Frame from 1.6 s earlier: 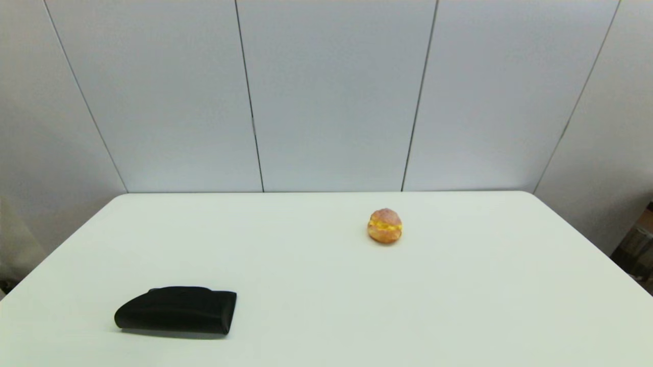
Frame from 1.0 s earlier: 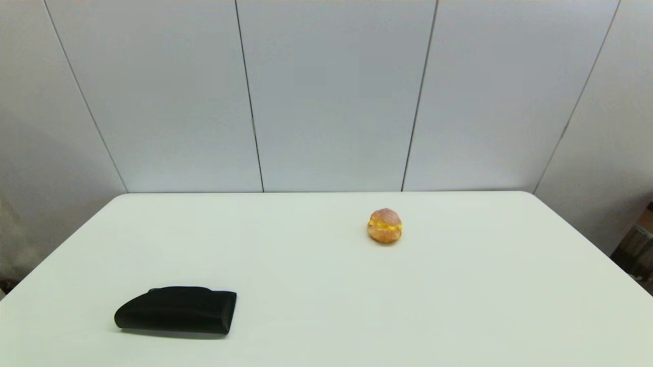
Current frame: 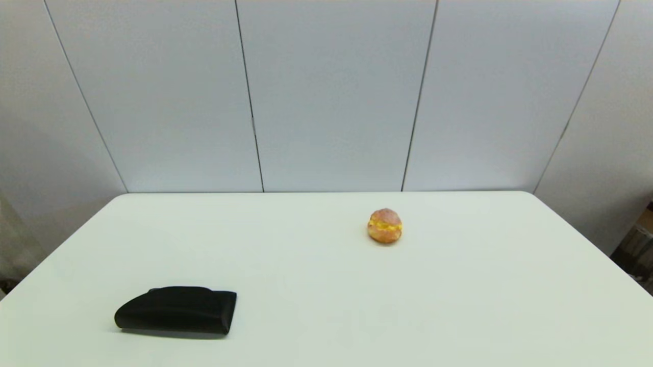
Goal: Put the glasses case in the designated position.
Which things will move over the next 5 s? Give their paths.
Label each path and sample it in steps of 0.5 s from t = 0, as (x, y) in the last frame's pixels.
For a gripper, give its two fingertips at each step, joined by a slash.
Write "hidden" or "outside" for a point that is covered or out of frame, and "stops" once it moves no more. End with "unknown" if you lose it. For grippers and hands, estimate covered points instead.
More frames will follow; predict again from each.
black glasses case: (178, 311) (178, 311) (178, 311) (178, 311) (178, 311) (178, 311) (178, 311) (178, 311) (178, 311) (191, 305) (204, 299)
robot's left gripper: outside (7, 273)/(81, 302) (105, 223)/(140, 269) (137, 261)/(123, 325) (155, 280)/(118, 343) (172, 276)/(139, 330) (186, 272)/(159, 321) (192, 281)/(167, 329) (190, 287)/(165, 335) (185, 299)/(173, 321) (205, 286)/(196, 308)

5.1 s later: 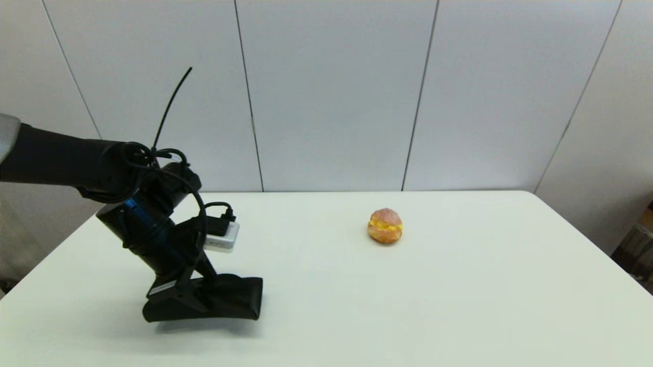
black glasses case: (206, 299) (276, 281) (339, 265) (365, 262) (384, 265) (397, 267) (401, 267) (400, 246) (398, 210) (396, 176) (394, 166)
robot's left gripper: (213, 284)/(205, 307) (284, 267)/(286, 288) (332, 247)/(335, 268) (357, 244)/(359, 265) (374, 248)/(377, 269) (389, 249)/(393, 270) (389, 250)/(393, 270) (389, 249)/(393, 270) (381, 221)/(386, 241) (380, 164)/(388, 182) (379, 155)/(388, 171)

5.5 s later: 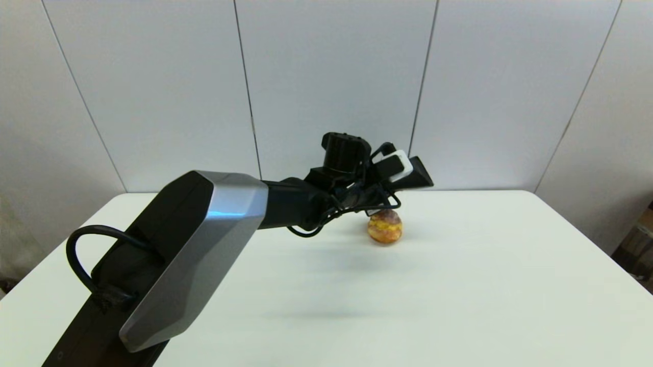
black glasses case: (393, 180) (383, 182) (379, 185) (380, 191) (381, 193) (382, 195) (382, 197) stops
robot's left gripper: (379, 172)/(387, 188) (369, 172)/(376, 188) (368, 177)/(375, 192) (368, 181)/(375, 196) (369, 181)/(376, 196) (371, 184)/(378, 200) (372, 185)/(379, 201) (370, 179)/(381, 206) (359, 160)/(374, 193) (299, 93)/(321, 133) (155, 55)/(213, 103)

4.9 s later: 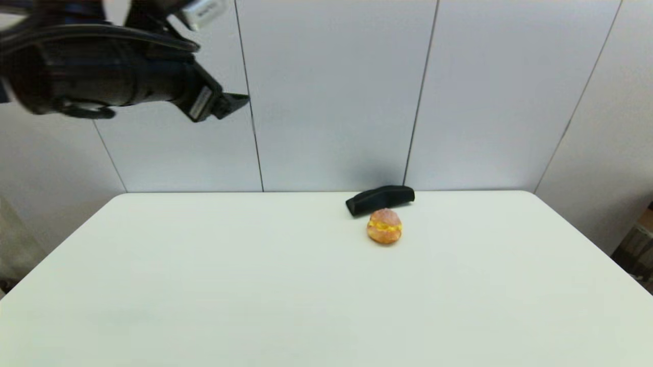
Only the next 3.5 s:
robot's left gripper: (203, 49)/(249, 97) (27, 123)/(112, 169) outside/(43, 319) outside/(44, 348) outside outside stops

